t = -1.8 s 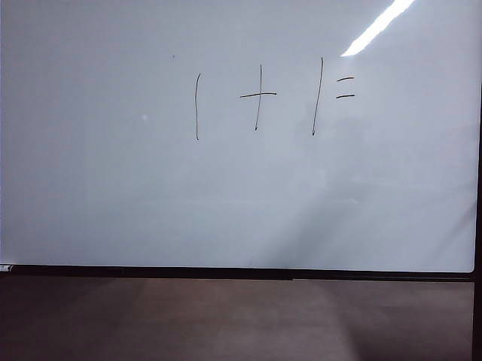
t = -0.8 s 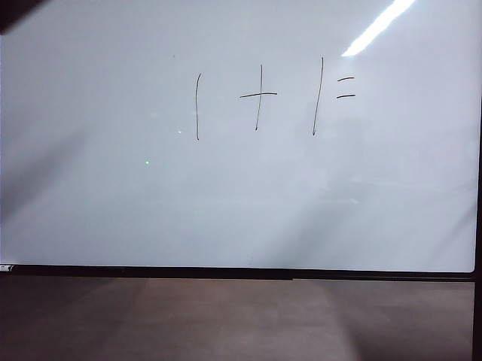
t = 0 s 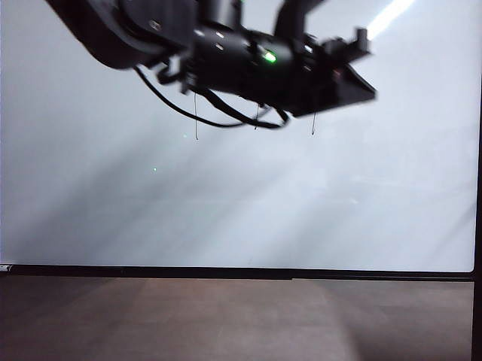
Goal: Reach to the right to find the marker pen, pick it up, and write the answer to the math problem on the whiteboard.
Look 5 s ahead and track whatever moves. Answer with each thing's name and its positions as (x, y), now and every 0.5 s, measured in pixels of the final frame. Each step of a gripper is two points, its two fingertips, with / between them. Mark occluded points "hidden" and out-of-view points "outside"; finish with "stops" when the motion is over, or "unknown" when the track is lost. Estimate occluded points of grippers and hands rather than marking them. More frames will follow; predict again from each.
robot's left gripper: (374, 96)/(375, 96) (408, 104)/(409, 103) stops

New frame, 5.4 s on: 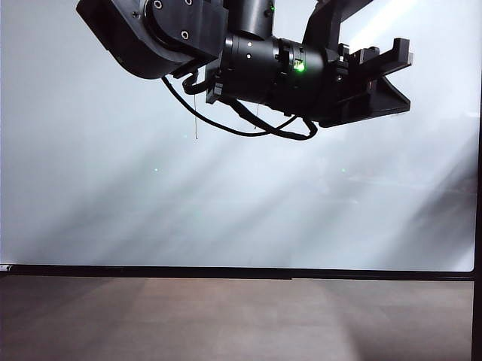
marker pen: hidden hidden hidden hidden (475, 11) (473, 20) (457, 42) (415, 48) (402, 54) (400, 48) (398, 51)
robot's left gripper: (407, 106)/(408, 106) (407, 106)/(408, 106) (407, 106)/(408, 106) (407, 107)/(408, 106) (407, 107)/(408, 107) (390, 123)/(391, 123) (327, 76)/(328, 76) (327, 76)/(328, 76) (327, 104)/(328, 104) stops
robot's right gripper: outside outside outside outside outside outside (472, 36)/(479, 39) (425, 44)/(431, 47) (411, 46)/(416, 48) (412, 46)/(417, 47) (406, 52)/(412, 54)

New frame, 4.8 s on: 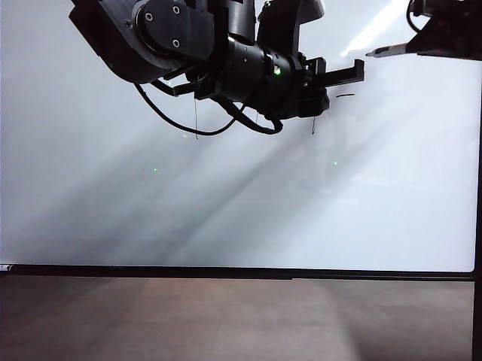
marker pen: (399, 50) (397, 55) (397, 57) (398, 53) (395, 52) (386, 53) (387, 55) (426, 59) (437, 74) (426, 93) (400, 88)
robot's right gripper: (408, 48)/(414, 50) (405, 57)/(410, 58) (404, 53)/(409, 54) (407, 53)/(412, 54) (404, 52)/(410, 53) (395, 55)/(400, 56) (398, 60)/(403, 61) (444, 63)/(449, 64) (443, 71)/(449, 72) (436, 98)/(442, 99) (411, 85)/(417, 86)

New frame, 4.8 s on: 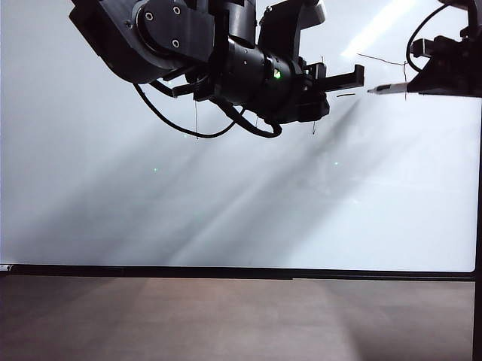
marker pen: (401, 88) (398, 87) (416, 90) (432, 93) (399, 88) (393, 99) (391, 119) (397, 128) (441, 139) (464, 88) (475, 73)
robot's right gripper: (411, 89)/(416, 90) (404, 87)/(409, 88) (427, 94)/(432, 95) (438, 92)/(444, 93) (403, 87)/(409, 88) (401, 99)/(406, 100) (399, 125)/(405, 126) (404, 130)/(409, 131) (454, 142)/(459, 143) (476, 91)/outside outside

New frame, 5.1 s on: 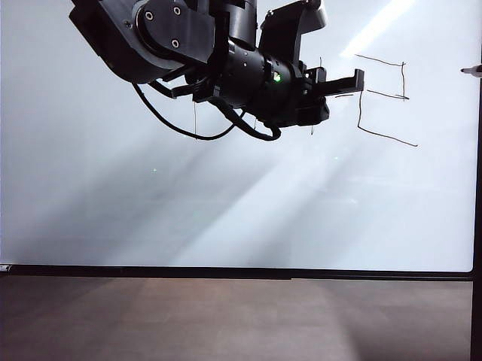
marker pen: (477, 71) (477, 95) (477, 96) (477, 96) (477, 96) (478, 97) (478, 97) (478, 99) stops
robot's left gripper: (327, 115)/(328, 115) (327, 115)/(328, 115) (327, 115)/(328, 115) (324, 99)/(325, 99) (258, 5)/(259, 5) outside outside outside outside outside outside

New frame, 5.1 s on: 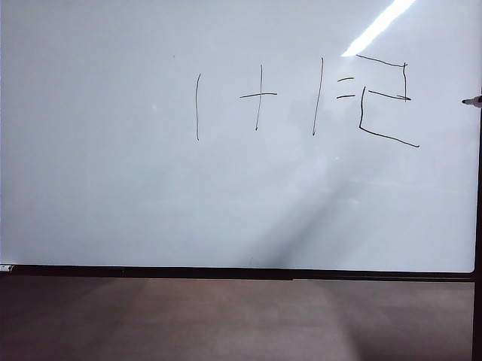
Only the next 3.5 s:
marker pen: (477, 102) (477, 102) (477, 102) (479, 87) (480, 48) (479, 59) hidden hidden

